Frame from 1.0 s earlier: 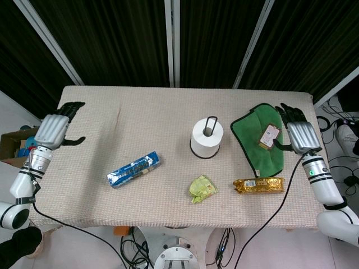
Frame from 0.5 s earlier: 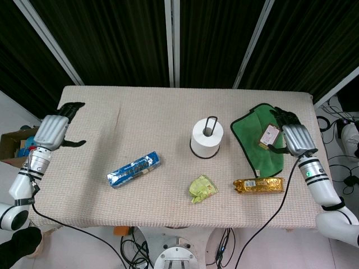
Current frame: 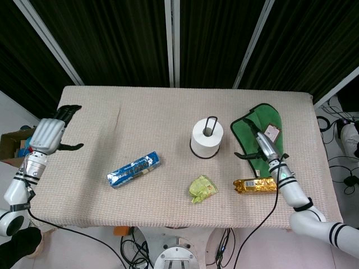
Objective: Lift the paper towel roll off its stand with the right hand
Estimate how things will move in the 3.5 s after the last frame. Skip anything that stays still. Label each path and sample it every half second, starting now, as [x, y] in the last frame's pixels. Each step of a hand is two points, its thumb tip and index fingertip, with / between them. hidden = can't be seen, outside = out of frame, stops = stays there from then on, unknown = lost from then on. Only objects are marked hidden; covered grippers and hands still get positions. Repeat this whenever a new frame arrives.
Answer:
white paper towel roll: [206, 137] [206, 137] [206, 138] [204, 128] [219, 106] [244, 122] [245, 147] [238, 153]
black wire stand: [205, 139] [205, 139] [205, 139] [199, 139] [195, 137] stops
left robot hand: [84, 145]/[81, 106] [80, 146]/[77, 107] [78, 148]/[73, 109] [76, 147]/[71, 108] [77, 150]/[72, 111] [78, 151]/[75, 113] [80, 154]/[78, 116] [79, 155]/[76, 117]
right robot hand: [234, 153]/[243, 119] [215, 153]/[222, 121] [208, 149]/[215, 122] [206, 139]/[213, 109] [223, 126]/[234, 88] [246, 141]/[256, 102] [248, 161]/[252, 129] [243, 170]/[248, 134]

